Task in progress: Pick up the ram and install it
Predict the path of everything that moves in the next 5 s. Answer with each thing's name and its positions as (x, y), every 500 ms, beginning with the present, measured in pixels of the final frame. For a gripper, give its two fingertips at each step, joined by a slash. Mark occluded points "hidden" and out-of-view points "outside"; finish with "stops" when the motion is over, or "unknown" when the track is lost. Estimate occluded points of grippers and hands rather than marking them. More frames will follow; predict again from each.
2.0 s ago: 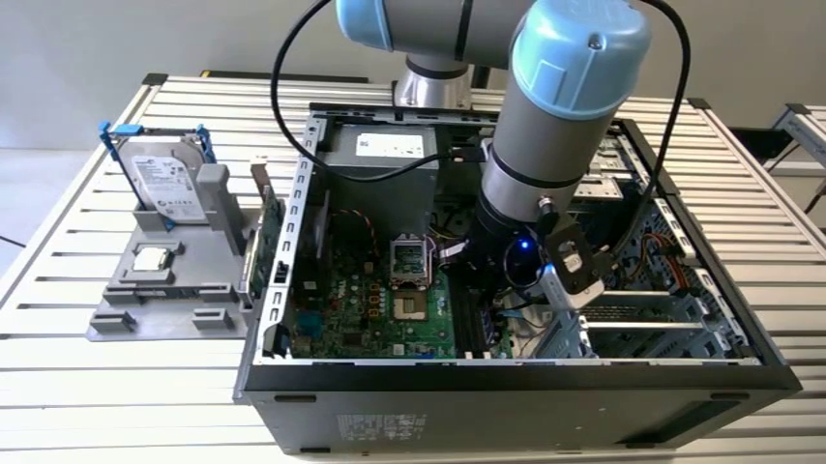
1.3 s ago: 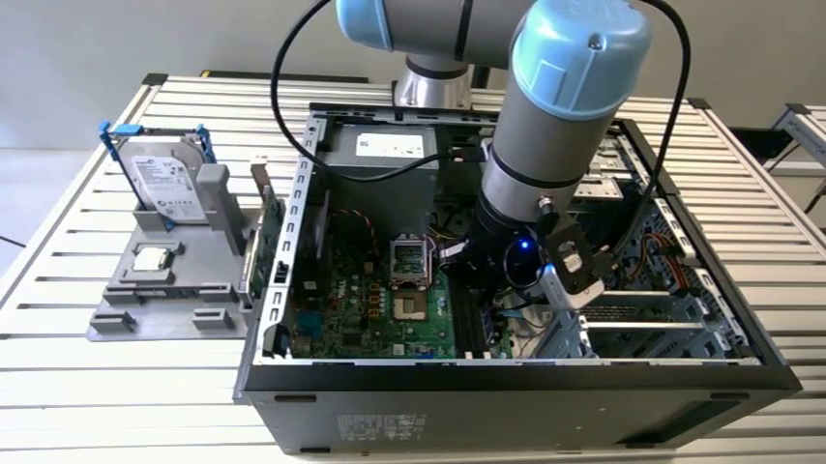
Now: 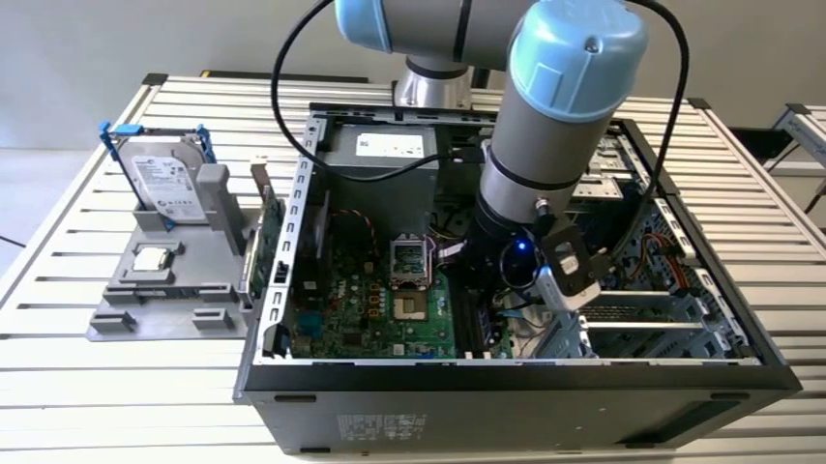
gripper: (482, 300)/(482, 300) (482, 301)/(482, 301) (482, 301)/(482, 301) (519, 296)/(448, 295) (519, 296)/(448, 295) (520, 295)/(448, 294) (522, 290)/(450, 289) (524, 287)/(451, 286) (524, 286)/(451, 285) (525, 285)/(451, 283) (486, 290)/(486, 290)

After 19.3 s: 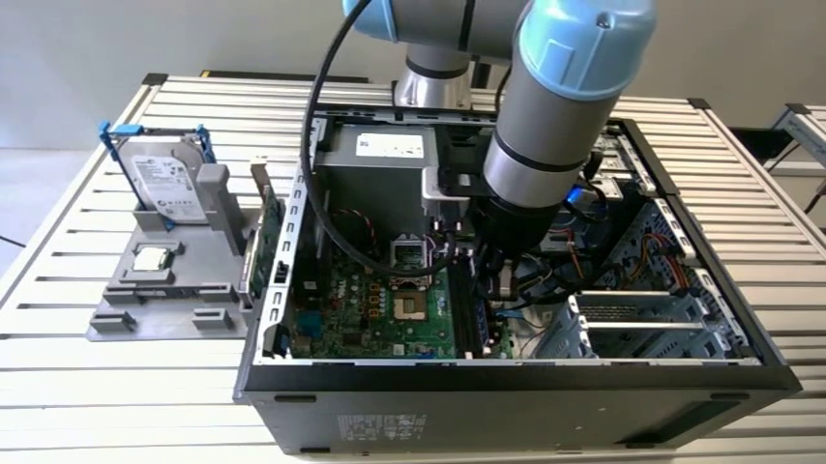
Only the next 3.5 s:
gripper: (479, 292)/(479, 292) (481, 287)/(481, 287) (484, 281)/(484, 281) (485, 276)/(485, 276) (487, 271)/(487, 271) (489, 265)/(489, 265) (491, 259)/(491, 259) (493, 255)/(493, 255)

